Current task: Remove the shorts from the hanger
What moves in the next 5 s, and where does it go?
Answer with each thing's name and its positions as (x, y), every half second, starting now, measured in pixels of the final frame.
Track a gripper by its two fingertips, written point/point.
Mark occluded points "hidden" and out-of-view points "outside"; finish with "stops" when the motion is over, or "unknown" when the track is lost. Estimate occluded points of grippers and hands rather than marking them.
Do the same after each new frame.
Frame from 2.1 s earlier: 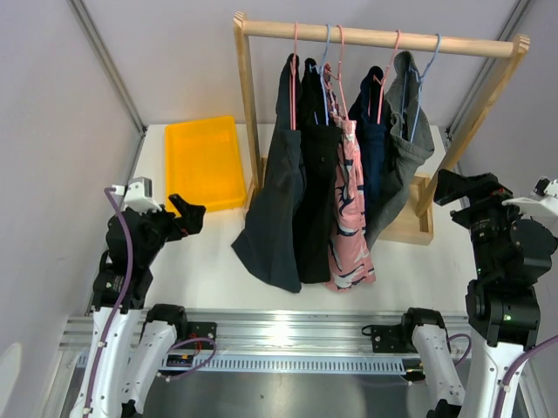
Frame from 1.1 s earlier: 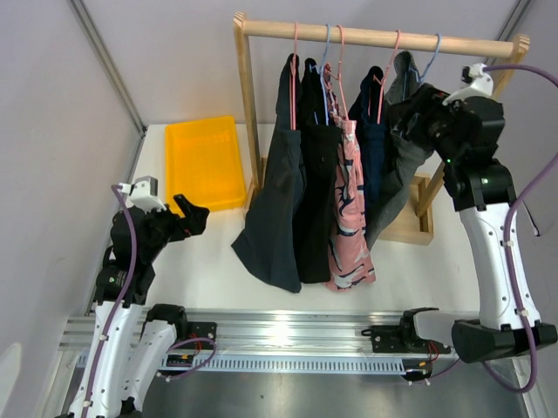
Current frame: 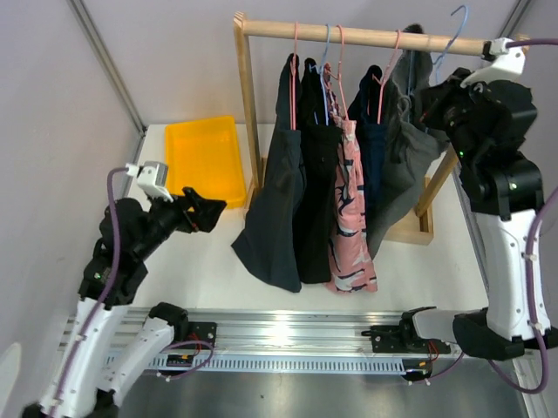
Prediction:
light grey shorts: (405, 144) (408, 181) (413, 189) (417, 195) (409, 210) (389, 244) (376, 281) (385, 277) (362, 292) (302, 287) (238, 208)
navy shorts: (370, 148) (375, 151) (375, 152) (375, 152) (373, 152) (370, 152) (371, 152) (373, 155) (370, 154) (369, 152) (349, 168)
pink patterned shorts: (349, 196) (351, 204) (351, 204) (350, 204) (350, 203) (349, 200) (350, 194) (349, 197) (343, 194) (347, 173) (333, 162)
black shorts: (316, 179) (317, 179) (317, 179) (317, 179) (317, 179) (317, 179) (317, 179) (317, 178) (316, 175) (318, 159) (313, 145)
charcoal shorts: (274, 193) (274, 193) (274, 193) (274, 193) (274, 193) (274, 193) (274, 193) (274, 193) (274, 189) (278, 171) (282, 144)
blue wire hanger: (431, 71) (429, 113) (437, 119) (444, 123) (440, 140) (442, 169) (471, 172) (449, 110) (456, 91) (462, 108) (459, 101)
robot's left gripper: (198, 198)/(225, 201) (343, 209)/(370, 242) (392, 229)/(419, 264) (411, 244)/(421, 256) (404, 288)/(404, 288) (393, 317)/(393, 317) (397, 233)/(397, 233) (386, 346)/(386, 346) (351, 329)/(351, 329) (294, 245)/(294, 245) (214, 142)/(214, 142)
robot's right gripper: (426, 91)/(426, 91) (424, 128)/(424, 128) (428, 139)/(428, 139) (440, 137)/(440, 137) (438, 143)/(438, 143) (442, 155)/(442, 155) (476, 155)/(476, 155) (451, 100)/(451, 100) (451, 85)/(451, 85) (433, 119)/(466, 138) (451, 155)/(487, 175)

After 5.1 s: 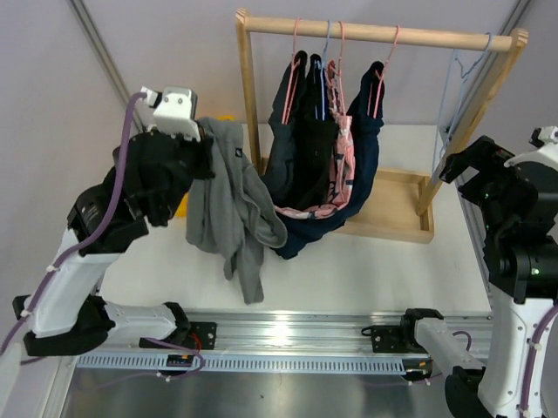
light grey shorts: (232, 200) (184, 142) (205, 162) stops
navy shorts: (347, 170) (342, 174) (367, 164) (367, 164) (367, 164) (367, 164) (378, 170) (393, 178) (393, 188) (399, 198) (395, 200)
pink patterned shorts: (331, 161) (317, 174) (335, 191) (337, 193) (337, 193) (337, 193) (336, 190) (334, 185) stops
black shorts: (312, 144) (301, 155) (307, 169) stops
charcoal shorts: (282, 141) (270, 152) (270, 165) stops
pink wire hanger: (380, 76) (380, 76) (382, 76) (382, 76) (382, 76) (380, 76) (403, 86) (434, 99) (434, 113) (432, 123) (425, 138)
robot's left gripper: (210, 138)/(210, 138) (163, 72)/(163, 72) (187, 110)/(204, 107) (193, 165)/(225, 161) (179, 221)/(212, 218) (184, 219)/(216, 217) (279, 172)/(314, 196) (383, 228)/(410, 265) (407, 228)/(428, 254) (406, 248)/(406, 249) (382, 292)/(382, 293)
robot's right gripper: (452, 156)/(488, 176) (441, 185)/(476, 203) (425, 190)/(459, 203) (404, 116)/(432, 122) (354, 90)/(380, 94) (375, 93)/(375, 93) (396, 92)/(396, 92) (430, 113)/(430, 113) (428, 126)/(428, 126) (430, 127)/(430, 127) (423, 133)/(423, 133)

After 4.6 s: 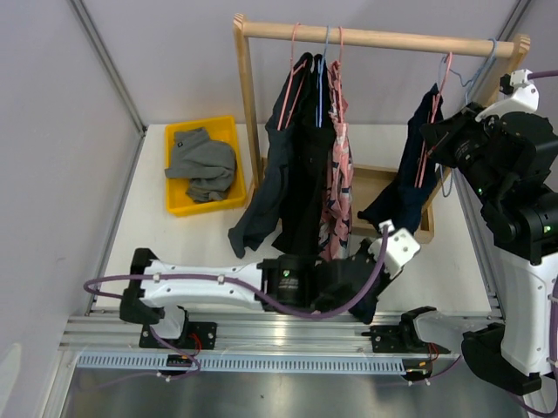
navy shorts: (401, 200) (392, 200) (389, 222) (370, 231) (363, 264) (365, 256) (362, 258) (304, 242) (233, 199) (194, 168) (150, 137)
pink patterned shorts: (336, 185) (336, 185) (336, 187) (336, 187) (336, 185) (335, 185) (335, 178) (330, 161) (313, 151) (306, 151) (302, 154)
black shorts: (307, 170) (307, 170) (307, 170) (307, 170) (307, 170) (307, 170) (307, 168) (307, 148) (291, 126) (281, 123) (276, 132)
charcoal shorts: (270, 165) (270, 165) (270, 165) (270, 165) (270, 165) (270, 165) (271, 165) (278, 147) (267, 126) (259, 123) (254, 135)
pink wire hanger: (432, 126) (422, 144) (425, 155) (431, 165) (466, 189) (440, 122) (429, 101) (420, 98) (420, 102) (415, 103) (414, 103)
robot's left gripper: (394, 266)/(394, 266) (379, 293)/(379, 293) (386, 310)/(386, 310) (374, 320)/(374, 320) (374, 229)/(375, 229) (360, 327)/(360, 327) (334, 318)/(334, 318) (259, 228)/(259, 228) (184, 126)/(184, 126) (134, 66)/(135, 66) (78, 27)/(78, 27)
robot's right gripper: (428, 126)/(428, 126) (421, 136)/(421, 136) (425, 137)/(425, 137) (428, 141)/(428, 141) (470, 162)/(470, 162) (437, 86)/(437, 86) (423, 94)/(423, 94) (428, 136)/(461, 152) (428, 175)/(462, 191) (417, 191)/(449, 206) (401, 195)/(430, 208)

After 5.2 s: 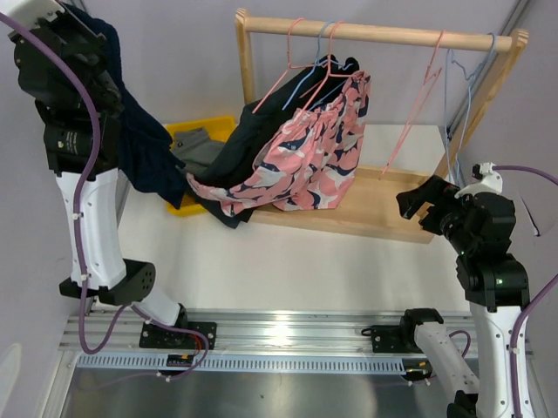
navy shorts: (135, 126) (168, 142) (199, 157) stops
pink patterned shorts: (301, 155) (299, 161) (298, 167) (300, 169) (300, 169) (319, 163) (341, 164) (355, 165) (360, 167) (370, 178) (363, 204)
black shorts: (275, 135) (273, 139) (272, 144) (272, 144) (272, 144) (284, 151) (301, 159) (308, 159) stops
charcoal shorts: (253, 139) (252, 141) (251, 143) (251, 143) (251, 143) (258, 148) (265, 163) (268, 167) stops
pink wire hanger: (415, 104) (417, 104) (417, 103) (427, 104) (427, 104) (427, 106) (426, 108) (422, 113) (423, 115) (432, 115) (446, 115)
pink wire hanger: (330, 73) (330, 73) (330, 73) (330, 73) (330, 73) (330, 70) (368, 77) (384, 83) (392, 88) (401, 97) (374, 132)
robot's left gripper: (56, 8)/(56, 8) (162, 32)/(162, 32) (172, 116)/(203, 106) (183, 189)/(218, 187) (180, 223)/(213, 222) (181, 224)/(214, 223) (205, 198)/(239, 205) (326, 191)/(354, 220) (349, 208)/(376, 236) (364, 213)/(364, 213) (348, 257)/(349, 257)
robot's right gripper: (400, 195)/(428, 207) (397, 200)/(426, 211) (387, 157)/(412, 158) (330, 93)/(357, 94) (311, 92)/(337, 95) (315, 93)/(315, 93) (357, 96)/(357, 96) (368, 103)/(368, 103) (374, 107)/(374, 107) (376, 113)/(376, 113) (355, 138)/(355, 138)

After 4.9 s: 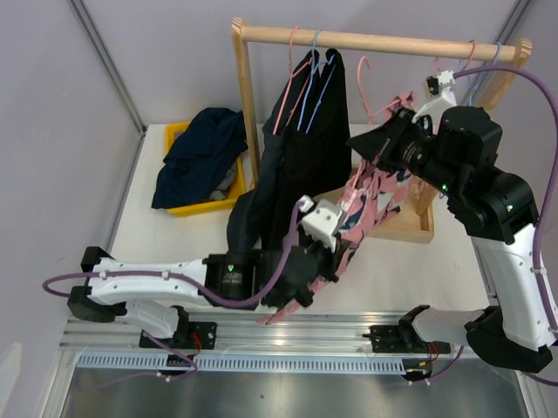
pink patterned shorts: (364, 205) (352, 199) (342, 200) (342, 206) (338, 246) (310, 264) (237, 250) (157, 204) (167, 214) (157, 176) (115, 176)
black shorts: (310, 159) (305, 159) (303, 159) (304, 159) (307, 158) (310, 153) (309, 145) (303, 154) (300, 158) stops
charcoal shorts: (269, 167) (269, 167) (269, 167) (269, 167) (269, 167) (269, 164) (271, 149) (265, 155) (263, 159) (263, 163) (262, 164)
pink wire hanger: (373, 131) (382, 140) (408, 142) (419, 140) (405, 103) (397, 113) (397, 110) (396, 108) (391, 108) stops
robot's left gripper: (349, 243)/(350, 243) (335, 309)/(335, 309) (331, 241)/(331, 241) (342, 208)/(342, 208) (332, 296)/(332, 296) (274, 268)/(274, 268) (208, 205)/(208, 205) (81, 91)/(81, 91) (120, 114)/(120, 114) (92, 78)/(92, 78) (81, 6)/(81, 6)
robot's right gripper: (355, 138)/(355, 138) (376, 130)/(376, 130) (393, 130)/(393, 130) (416, 120)/(416, 120) (400, 91)/(400, 91) (390, 110)/(392, 111) (397, 136)/(425, 152) (401, 165)/(430, 180) (390, 167)/(417, 181) (390, 169)/(417, 182) (385, 178)/(413, 190)

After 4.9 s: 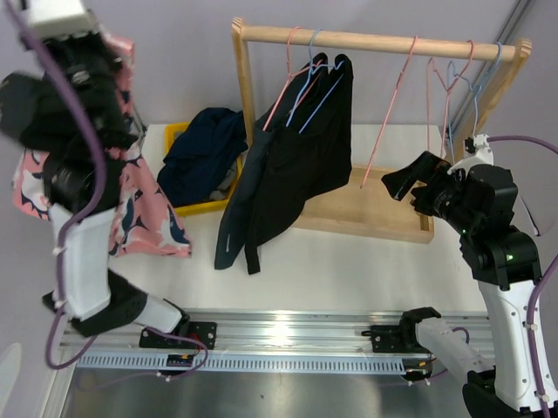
pink patterned shorts: (109, 179) (165, 154) (200, 145) (201, 155) stops
black shorts: (302, 160) (302, 160) (302, 160) (302, 160) (302, 160) (307, 163) (334, 161) (350, 172) (353, 173) (354, 184) (336, 217)
charcoal shorts: (262, 164) (262, 164) (262, 164) (262, 164) (262, 164) (269, 178) (280, 183) stops
pink wire hanger: (391, 110) (391, 109) (392, 109) (394, 111) (398, 111) stops
blue wire hanger: (314, 82) (314, 82) (314, 82) (314, 82) (314, 82) (321, 83) (363, 87) (369, 100) (378, 105) (377, 120) (383, 150)
robot's left gripper: (73, 9)/(73, 9) (162, 28)/(162, 28) (186, 124)/(214, 118) (167, 172)/(200, 168) (168, 210)/(201, 207) (176, 209)/(209, 208) (256, 174)/(289, 193) (326, 209)/(355, 237) (352, 220)/(366, 233) (351, 254)/(351, 254) (337, 288)/(337, 288)
robot's right gripper: (385, 177)/(413, 189) (372, 185)/(397, 190) (344, 149)/(364, 139) (296, 101)/(323, 99) (287, 98)/(299, 97) (302, 101)/(302, 101) (354, 105)/(354, 105) (357, 121)/(357, 121) (365, 124)/(365, 124) (367, 126)/(367, 126) (368, 131)/(368, 131)

